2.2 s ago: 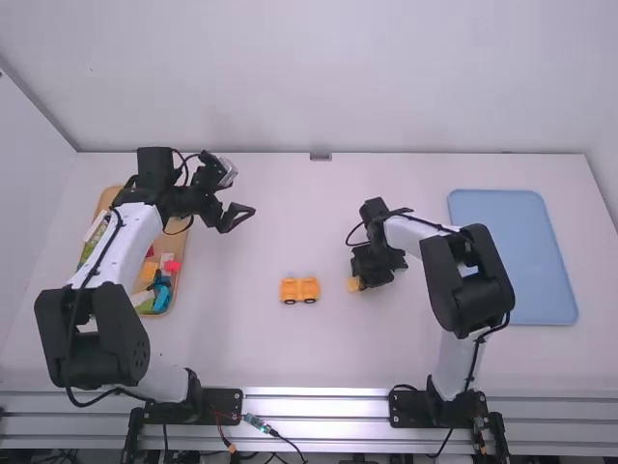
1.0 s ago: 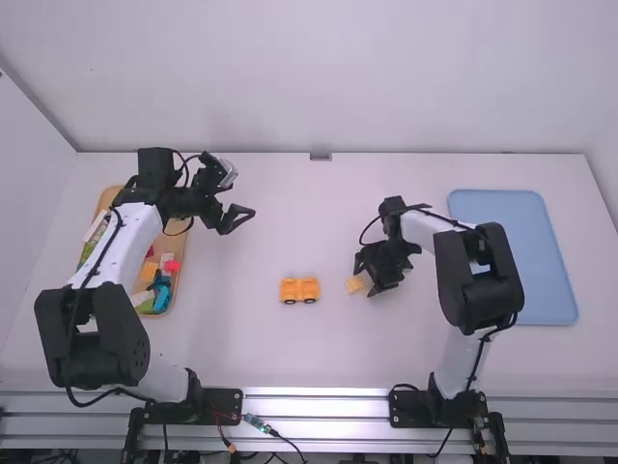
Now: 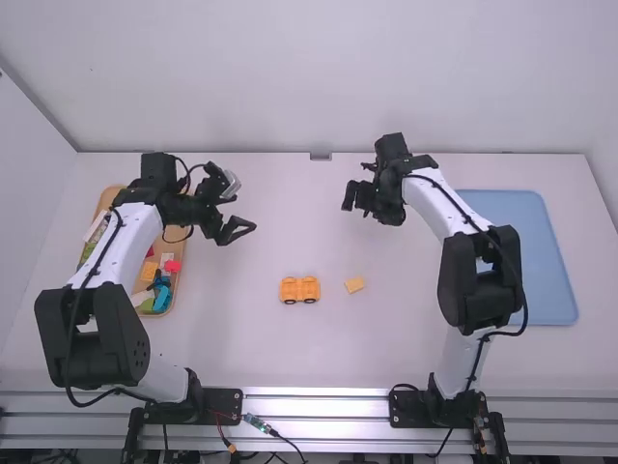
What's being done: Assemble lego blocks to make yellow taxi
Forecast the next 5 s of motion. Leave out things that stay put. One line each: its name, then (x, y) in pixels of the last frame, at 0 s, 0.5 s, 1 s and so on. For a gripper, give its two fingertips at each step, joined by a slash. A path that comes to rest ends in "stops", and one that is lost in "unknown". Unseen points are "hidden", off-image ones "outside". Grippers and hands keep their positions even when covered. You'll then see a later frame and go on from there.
robot's left gripper: (238, 201)/(255, 229) (253, 209)/(260, 247) (260, 214)/(265, 252) (285, 248)/(287, 288) (281, 251)/(289, 289) (286, 269)/(289, 307) (298, 270)/(298, 307) (299, 274)/(299, 311) (302, 269)/(303, 304) stops
robot's right gripper: (345, 207)/(380, 216) (341, 233)/(359, 207) (352, 252)/(357, 212) (372, 292)/(364, 253) (356, 275)/(357, 236) (356, 297)/(350, 260) (355, 299)/(348, 262) (352, 297)/(347, 261) (353, 297)/(348, 266) (354, 299)/(349, 268) (353, 292)/(350, 275)

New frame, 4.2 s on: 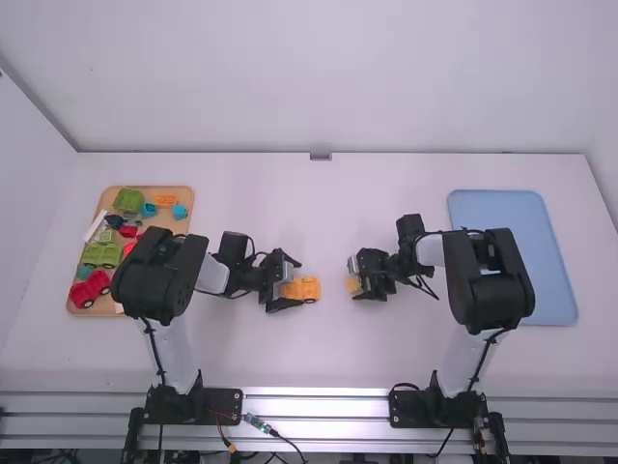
yellow wheeled car base: (299, 290) (299, 290) (299, 290) (299, 290) (299, 288) (299, 286) (299, 282) (305, 279) (307, 276) stops
pale yellow lego brick: (354, 284) (354, 283) (353, 282) (352, 281) (343, 279) (334, 275) (321, 274) (315, 274) (316, 272) stops
robot's left gripper: (302, 266)/(303, 302) (301, 267)/(303, 303) (301, 267)/(303, 303) (301, 270)/(302, 304) (301, 276)/(302, 300) (301, 274)/(302, 296) (300, 270)/(302, 291) (308, 269)/(309, 290) (309, 264)/(311, 286) stops
robot's right gripper: (354, 297)/(349, 267) (354, 296)/(350, 271) (353, 289)/(351, 278) (350, 287)/(349, 277) (337, 291)/(335, 280) (333, 280)/(331, 270) (319, 278)/(317, 268) (315, 279)/(313, 269) (316, 273)/(315, 263) stops

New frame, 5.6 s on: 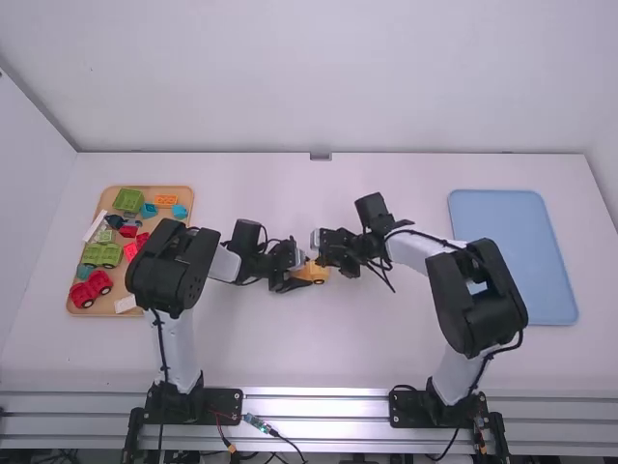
robot's left gripper: (309, 260)/(311, 282) (309, 260)/(311, 282) (309, 260)/(311, 282) (309, 260)/(311, 282) (308, 259)/(310, 281) (308, 259)/(311, 281) (308, 261)/(310, 282) (308, 260)/(310, 282) (308, 258)/(310, 293) (299, 255)/(305, 288) (259, 232)/(272, 266)
robot's right gripper: (317, 262)/(317, 262) (316, 263)/(316, 263) (315, 266)/(315, 266) (313, 266)/(313, 266) (311, 266)/(311, 266) (313, 267)/(313, 267) (313, 268)/(313, 268) (325, 250)/(325, 250) (349, 250)/(362, 217) (351, 246)/(365, 214) (351, 241)/(366, 208)

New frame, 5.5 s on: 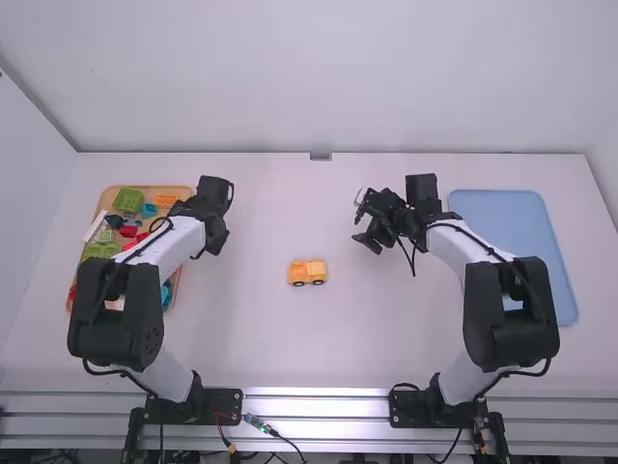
robot's left gripper: (169, 220)/(203, 238) (115, 258)/(158, 254) (123, 258)/(161, 257) (132, 263)/(160, 261) (132, 272)/(159, 269) (125, 277)/(150, 273) (134, 278)/(159, 275) stops

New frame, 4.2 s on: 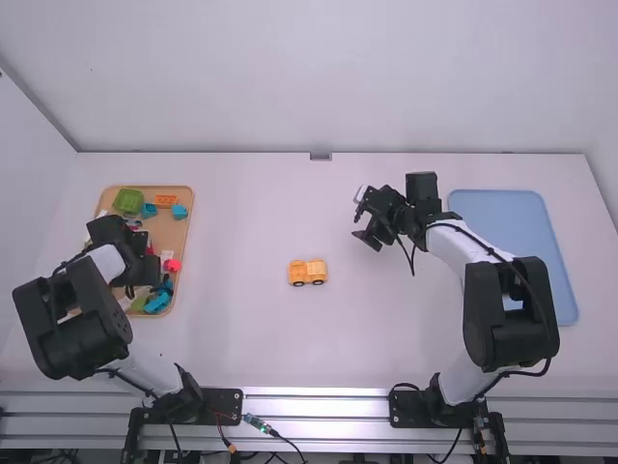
robot's left gripper: (134, 277)/(157, 275) (131, 273)/(156, 270) (138, 276)/(161, 273) (139, 277)/(160, 274) (140, 276)/(160, 273) (144, 278)/(161, 275) (146, 279)/(160, 276) (148, 279)/(159, 276) (146, 271)/(157, 269) (180, 244)/(190, 246) (259, 226)/(265, 235)
robot's right gripper: (353, 232)/(370, 199) (354, 233)/(370, 200) (354, 233)/(370, 200) (355, 234)/(371, 201) (355, 234)/(371, 201) (355, 234)/(371, 201) (355, 234)/(371, 201) (355, 234)/(371, 201) (347, 227)/(363, 193) (333, 216)/(353, 186) (315, 236)/(318, 201)

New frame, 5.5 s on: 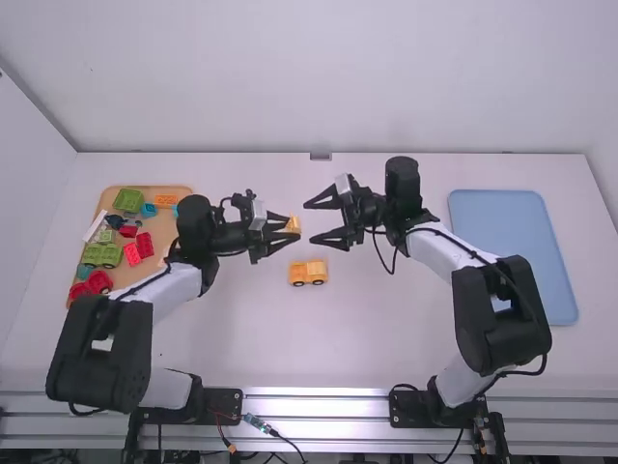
yellow lego brick: (292, 227) (305, 226) (305, 225) (305, 226) (309, 224) hidden hidden hidden hidden hidden hidden
robot's left gripper: (298, 223)/(300, 234) (309, 222)/(311, 234) (309, 222)/(311, 233) (306, 209)/(313, 244) (282, 224)/(296, 245) (230, 217)/(249, 242) (187, 214)/(208, 242) (180, 212)/(201, 241) (159, 215)/(182, 246) stops
robot's right gripper: (310, 239)/(305, 207) (310, 235)/(305, 213) (306, 232)/(303, 218) (306, 231)/(303, 220) (304, 221)/(305, 212) (305, 227)/(309, 219) (296, 248)/(297, 237) (277, 270)/(275, 259) (272, 272)/(270, 262) (261, 276)/(260, 265) (262, 272)/(261, 261)

